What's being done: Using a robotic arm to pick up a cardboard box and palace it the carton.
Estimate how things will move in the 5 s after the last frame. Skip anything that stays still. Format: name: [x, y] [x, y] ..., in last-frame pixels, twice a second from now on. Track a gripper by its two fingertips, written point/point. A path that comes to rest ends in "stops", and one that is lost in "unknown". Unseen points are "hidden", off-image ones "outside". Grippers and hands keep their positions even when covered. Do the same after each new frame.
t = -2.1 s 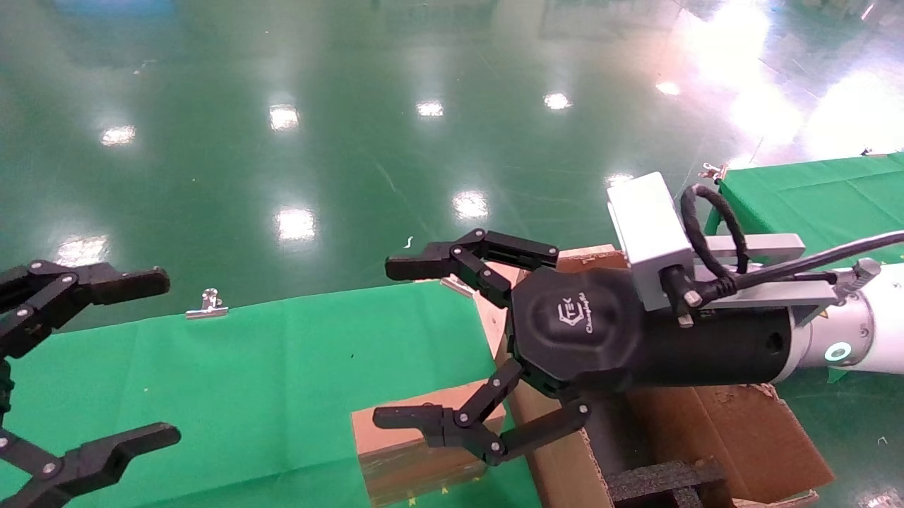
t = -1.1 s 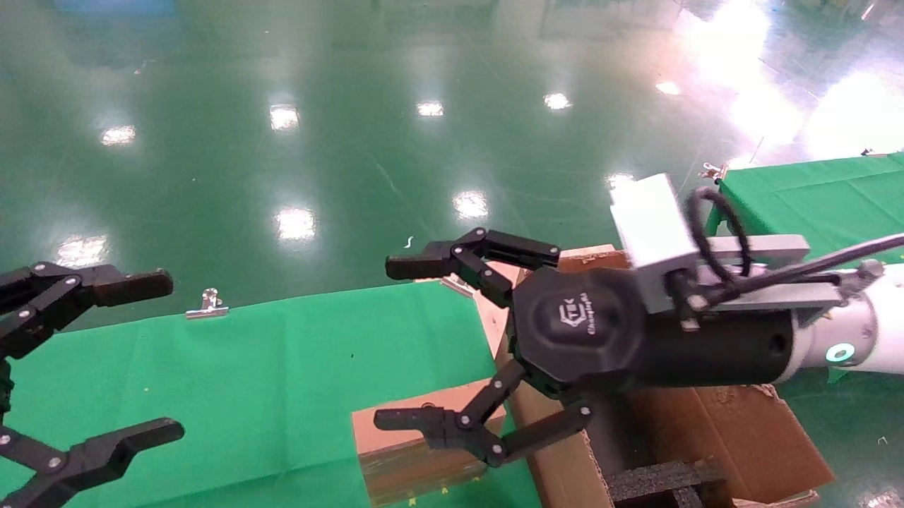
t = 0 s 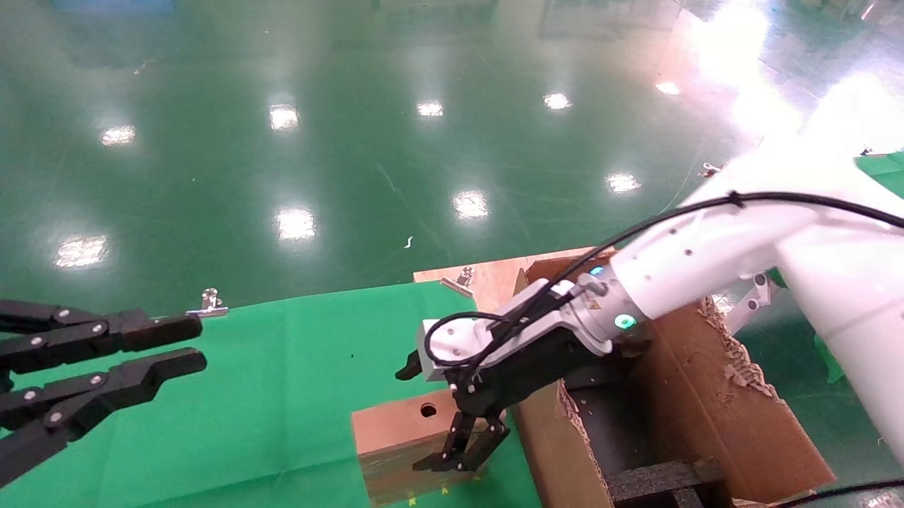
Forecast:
small brown cardboard box: [427, 443] [427, 443] [427, 443] [427, 445] [427, 411] [431, 313] [478, 210] [585, 233] [696, 310] [699, 328] [702, 344]
robot's left gripper: [95, 383]/[92, 345] [97, 367]/[96, 358] [97, 369]/[95, 356] [93, 392]/[89, 338] [77, 427]/[70, 316] [63, 448]/[56, 307] stops
robot's right gripper: [423, 461]/[406, 390] [451, 453]/[424, 391] [451, 453]/[424, 393] [445, 449]/[424, 401] [431, 418]/[422, 396] [432, 285]/[428, 270] [473, 201]/[471, 185] [603, 211]/[603, 197] [701, 288]/[700, 275] [705, 302]/[705, 291] [704, 324]/[708, 315]

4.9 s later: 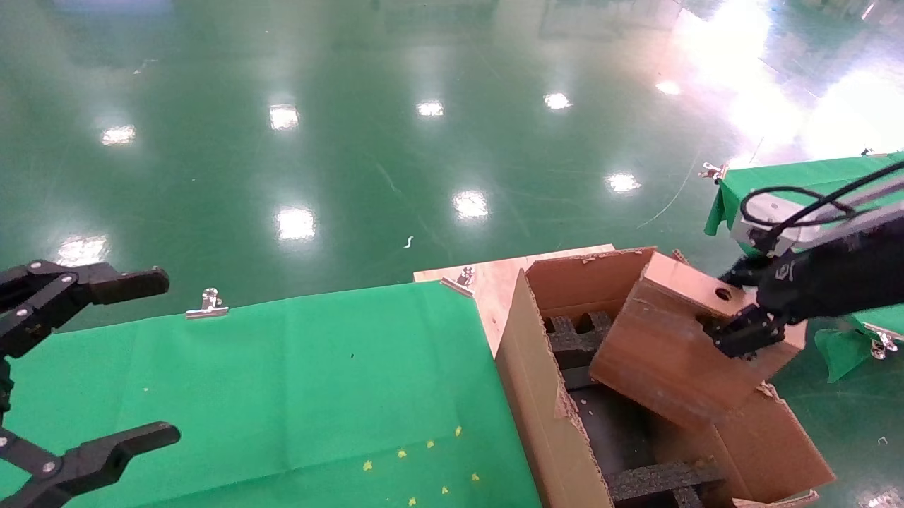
small brown cardboard box: [696, 340] [727, 361] [743, 363] [731, 358] [708, 358] [695, 373] [687, 386] [680, 396] [674, 406] [674, 405] [666, 404]
robot's right gripper: [703, 318]/[706, 308] [724, 338]/[732, 333] [756, 327]/[766, 323] [737, 326]/[747, 323] [713, 330]/[723, 327] [700, 348]/[709, 345] [687, 372]/[695, 370] [676, 393]/[684, 390] [669, 402]/[676, 400] [669, 395]/[681, 390] [665, 369]/[693, 360]

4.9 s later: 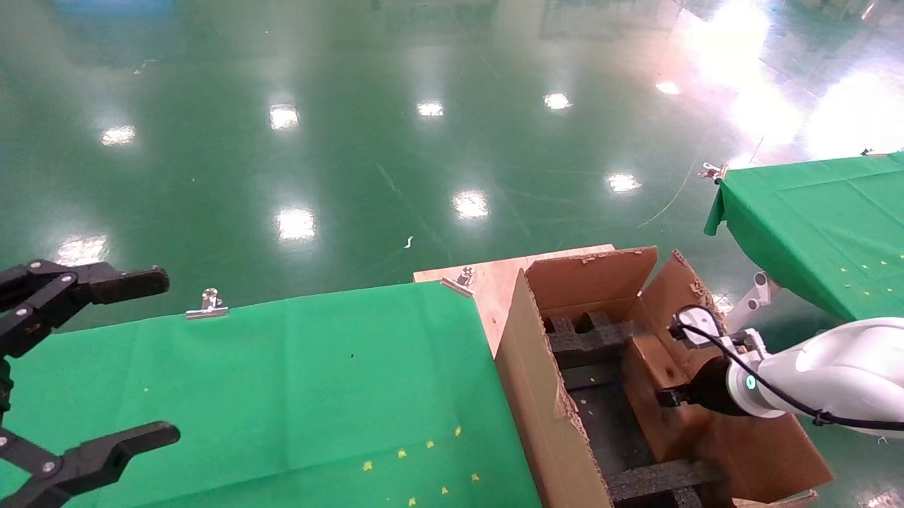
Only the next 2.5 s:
small brown cardboard box: [670, 401] [653, 416] stops
robot's right gripper: [669, 380]/[693, 372] [622, 280]/[661, 262] [575, 185]/[621, 159] [554, 202]/[598, 175] [497, 259]/[535, 226] [433, 314]/[463, 268]

